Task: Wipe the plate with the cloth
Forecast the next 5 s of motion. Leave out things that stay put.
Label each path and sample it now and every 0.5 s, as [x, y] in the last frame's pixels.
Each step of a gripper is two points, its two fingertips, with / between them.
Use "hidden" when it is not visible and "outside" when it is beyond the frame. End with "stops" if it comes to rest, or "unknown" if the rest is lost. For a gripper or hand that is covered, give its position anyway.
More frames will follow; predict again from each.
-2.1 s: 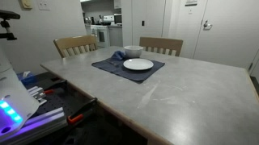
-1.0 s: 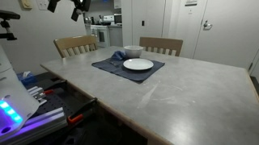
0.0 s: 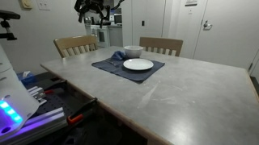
gripper: [101, 27]/[82, 22] [107, 28]/[89, 25] [111, 31]/[95, 30] [111, 32]/[95, 30] [111, 33]/[97, 33] [110, 40]/[97, 40] [110, 44]/[98, 45] [115, 47]/[104, 49] [119, 49]/[109, 51] [120, 53]/[110, 55] [120, 54]/[112, 56]

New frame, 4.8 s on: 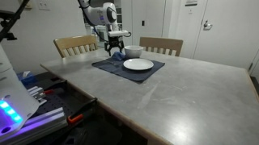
light blue cloth: [118, 56] [118, 56] [119, 54] [120, 51] [120, 48] [123, 45] [128, 45] [131, 46] [134, 44] stops
gripper: [120, 54]/[111, 56] [121, 55]/[116, 56] [121, 53]/[120, 53] [122, 48]/[120, 48] [121, 46]/[120, 46] [125, 43]/[124, 43] [130, 42]/[129, 42] [133, 44]/[132, 44] stops

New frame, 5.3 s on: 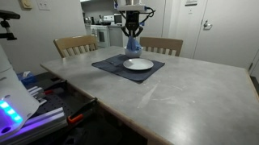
light blue cloth: [134, 45] [134, 45] [134, 45] [135, 45] [137, 47] [135, 51] [133, 55] [131, 59] [130, 61] [131, 63] [134, 65]
gripper: [133, 44]/[131, 44] [133, 44]/[131, 44] [133, 44]/[131, 44] [134, 44]/[133, 44] [137, 46]/[136, 46] [134, 51]/[133, 51] [131, 53]/[130, 53] [129, 56]/[128, 57] [128, 60]/[126, 60] [128, 62]/[127, 62] [132, 66]/[130, 66]

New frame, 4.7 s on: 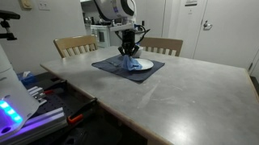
light blue cloth: [131, 64] [136, 66] [142, 65] [147, 64] [144, 62] [140, 62] [135, 63] [136, 64] [141, 66] [146, 64] [144, 63]
gripper: [129, 63]/[128, 63] [134, 67]/[133, 67] [145, 67]/[144, 67] [145, 66]/[144, 66] [141, 64]/[140, 64] [136, 63]/[135, 63] [133, 64]/[132, 63] [130, 65]/[129, 65] [139, 68]/[137, 68] [143, 67]/[142, 67] [141, 65]/[140, 64]

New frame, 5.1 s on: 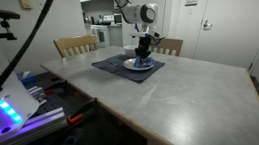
light blue cloth: [143, 62] [138, 62] [131, 64] [137, 66] [142, 65] [140, 63] [137, 63] [134, 63] [133, 55] [128, 47] [122, 48]
gripper: [140, 64]/[139, 64] [135, 63]/[134, 63] [129, 65]/[128, 64] [135, 68]/[134, 67] [141, 67]/[139, 67] [136, 64]/[135, 63] [128, 64]/[127, 63] [133, 65]/[131, 64] [132, 52]/[131, 51] [127, 45]/[125, 44] [120, 46]/[119, 46]

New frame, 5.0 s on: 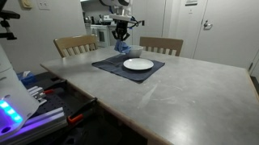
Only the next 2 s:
light blue cloth: [122, 48] [115, 51] [114, 56] stops
gripper: [120, 46]/[119, 46] [114, 49]/[113, 49] [114, 54]/[113, 54] [114, 57]/[113, 57] [116, 58]/[114, 57]

